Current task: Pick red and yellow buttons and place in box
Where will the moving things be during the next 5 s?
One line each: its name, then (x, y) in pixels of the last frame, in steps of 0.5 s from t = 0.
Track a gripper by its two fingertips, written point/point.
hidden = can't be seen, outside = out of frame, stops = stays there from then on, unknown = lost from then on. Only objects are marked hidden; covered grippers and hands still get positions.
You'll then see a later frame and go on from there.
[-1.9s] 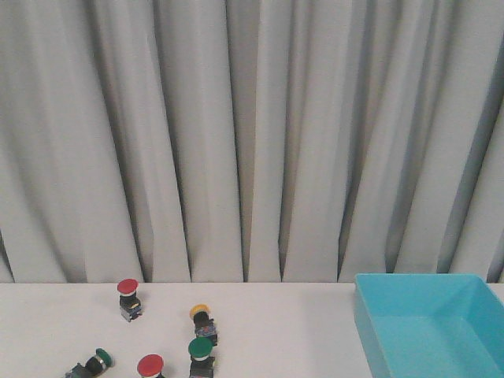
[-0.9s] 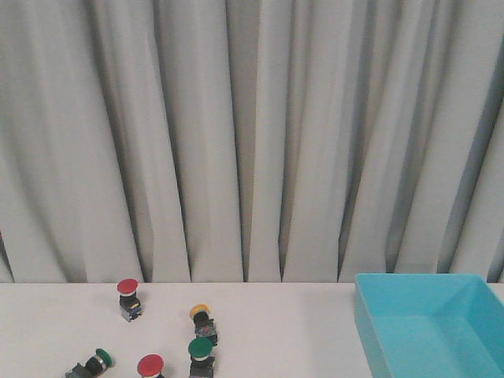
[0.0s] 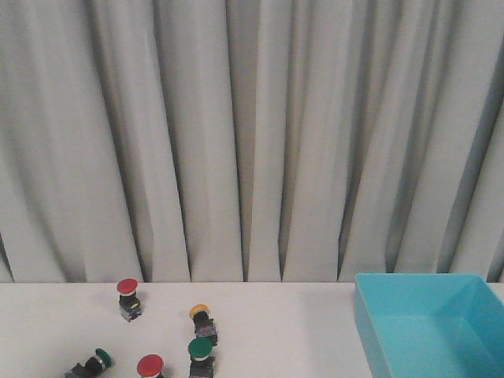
red push button: (151, 373) (151, 373) (151, 373) (151, 373) (151, 373) (151, 373) (151, 373) (151, 373) (151, 370) (163, 351) (175, 332)
robot's left gripper: outside outside outside/(30, 265) (88, 283)/(129, 294) (119, 344)/(154, 357) (133, 347)/(165, 360) (136, 356)/(168, 369) (136, 361)/(167, 374) (142, 363)/(160, 371) (142, 363)/(160, 371) (165, 317)/(183, 322)
robot's right gripper: outside outside (501, 286)/outside (495, 291)/outside (495, 291)/outside (495, 291)/outside (495, 291)/outside (495, 291)/outside (495, 291)/outside (495, 291)/outside (487, 287)/outside

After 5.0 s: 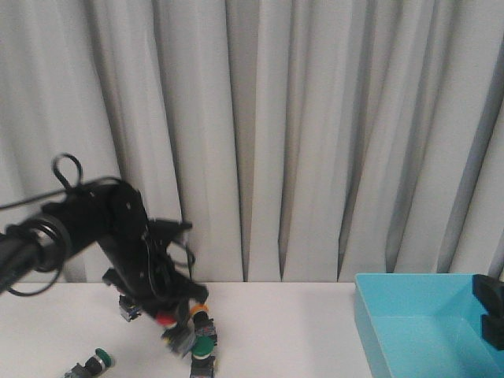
red push button: (175, 332) (230, 265) (298, 251) (320, 267) (330, 275) (332, 274) (333, 272) (352, 263) (403, 235) (455, 207) (442, 268)
robot's left gripper: (165, 317)/(183, 322) (213, 247)/(231, 246) (274, 227)/(292, 225) (299, 246)/(319, 251) (308, 246)/(330, 252) (314, 249)/(336, 256) (315, 246)/(338, 251) (311, 241)/(349, 250) (256, 190)/(292, 208) (113, 142)/(115, 144) (104, 178)/(104, 178)
robot's right gripper: (487, 287)/outside (372, 325)/(405, 285) (328, 299)/(359, 258) (325, 294)/(357, 253) (325, 294)/(357, 253) (329, 289)/(348, 264) (328, 284)/(347, 260) (327, 284)/(346, 260) (330, 298)/(348, 273) (435, 231)/(462, 224) (430, 295)/(452, 294)

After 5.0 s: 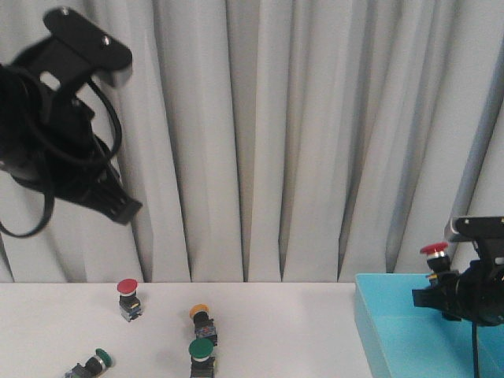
red push button: (441, 270) (420, 348) (402, 354) (396, 361) stops
robot's left gripper: (104, 182)/(104, 182) (109, 217)/(109, 217) (112, 213)/(112, 213) (112, 213)/(112, 213) (113, 211)/(113, 211) (127, 191)/(127, 191) (87, 184)/(110, 198) (71, 245)/(109, 273) (35, 328)/(72, 342) (47, 364)/(80, 375) outside
robot's right gripper: (430, 297)/(452, 296) (416, 376)/(437, 376) outside (399, 363)/(427, 361) (436, 204)/(465, 202) outside outside outside outside outside outside

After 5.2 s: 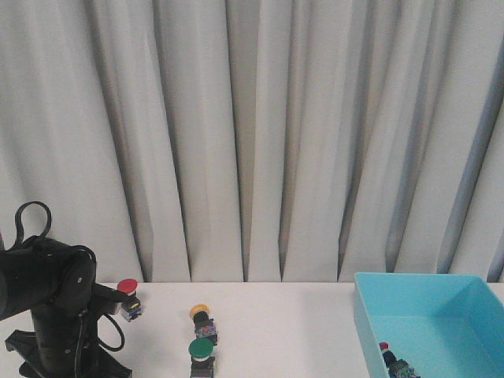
yellow push button: hidden hidden hidden hidden hidden hidden hidden (94, 354) (149, 261) (214, 194) (244, 172)
robot's left gripper: outside outside outside outside outside outside outside (84, 339)/(105, 343) (132, 235)/(152, 234) (201, 182)/(218, 177) (229, 151)/(244, 138)
robot's right gripper: outside outside outside outside outside outside outside outside outside (384, 192)/(408, 166) (312, 215)/(338, 163)

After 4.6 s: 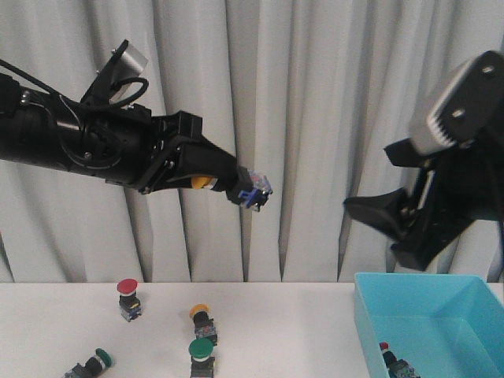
yellow push button: (235, 185) (247, 168) (255, 155) (256, 148) (257, 145) (264, 149) (265, 149) (265, 148) (265, 145) (317, 139) (385, 132)
robot's left gripper: (214, 174)/(231, 166) (232, 149)/(246, 135) (234, 154)/(248, 136) (240, 143)/(253, 121) (242, 144)/(254, 122) (253, 149)/(265, 127) (253, 149)/(266, 126) (253, 145)/(266, 124) (248, 152)/(274, 115) (248, 153)/(275, 117) (170, 96)/(188, 74)
robot's right gripper: (357, 201)/(386, 161) (296, 211)/(321, 156) (279, 190)/(299, 128) (278, 182)/(298, 122) (280, 170)/(303, 110) (268, 174)/(287, 120) (273, 161)/(282, 133) (273, 160)/(283, 132) (273, 160)/(282, 134) (278, 159)/(289, 133) (371, 158)/(386, 140)

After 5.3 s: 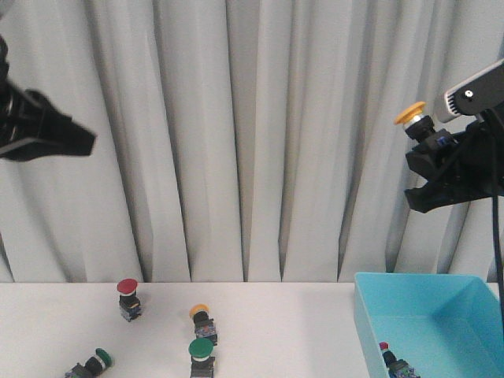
yellow push button: (426, 135) (482, 191) (445, 292) (436, 348) (436, 353) (442, 361) stops
robot's left gripper: (84, 143)/(86, 144) (62, 181)/(62, 181) (71, 243)/(71, 243) (68, 244)/(68, 244) (68, 244)/(68, 244) (68, 244)/(68, 244) (68, 243)/(68, 243) (77, 213)/(77, 213) (83, 209)/(83, 209) (83, 209)/(83, 209) outside
robot's right gripper: (416, 160)/(434, 150) (467, 221)/(487, 220) (439, 319)/(456, 318) (436, 371)/(451, 370) (436, 376)/(452, 375) outside (454, 260)/(487, 263) outside outside stops

